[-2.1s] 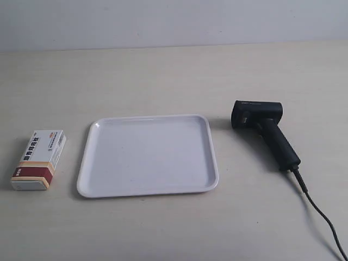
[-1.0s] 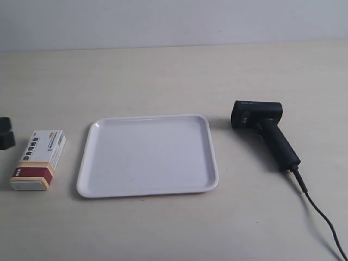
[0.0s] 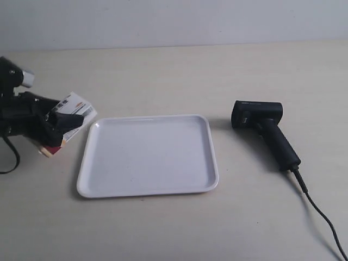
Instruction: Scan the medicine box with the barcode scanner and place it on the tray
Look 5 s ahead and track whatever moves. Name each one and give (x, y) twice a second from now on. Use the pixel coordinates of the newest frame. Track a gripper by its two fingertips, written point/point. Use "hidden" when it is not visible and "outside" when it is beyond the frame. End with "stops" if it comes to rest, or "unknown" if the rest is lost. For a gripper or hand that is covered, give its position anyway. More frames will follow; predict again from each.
white and red medicine box: (65, 125) (138, 116) (151, 123) (149, 133) (150, 136) (151, 139) (142, 142) (134, 146) (131, 147) stops
black corded barcode scanner: (267, 132) (267, 132) (267, 132) (270, 131) (284, 128) (285, 133) (285, 130) (277, 141) (279, 142) stops
robot's left gripper: (68, 106)/(85, 120) (161, 99)/(164, 127) (164, 109)/(167, 136) (157, 120)/(160, 146) (159, 121)/(162, 148) (165, 125)/(166, 153) (155, 129)/(157, 153) (141, 133)/(151, 157) (135, 77)/(158, 111) (78, 48)/(79, 49) outside
robot's right gripper: outside (298, 118)/(321, 121) (244, 131)/(286, 123) (255, 127)/(280, 116) (269, 131)/(296, 115) (268, 136)/(293, 119) (270, 128)/(296, 112) (262, 141)/(289, 134) (261, 110)/(302, 104) outside outside

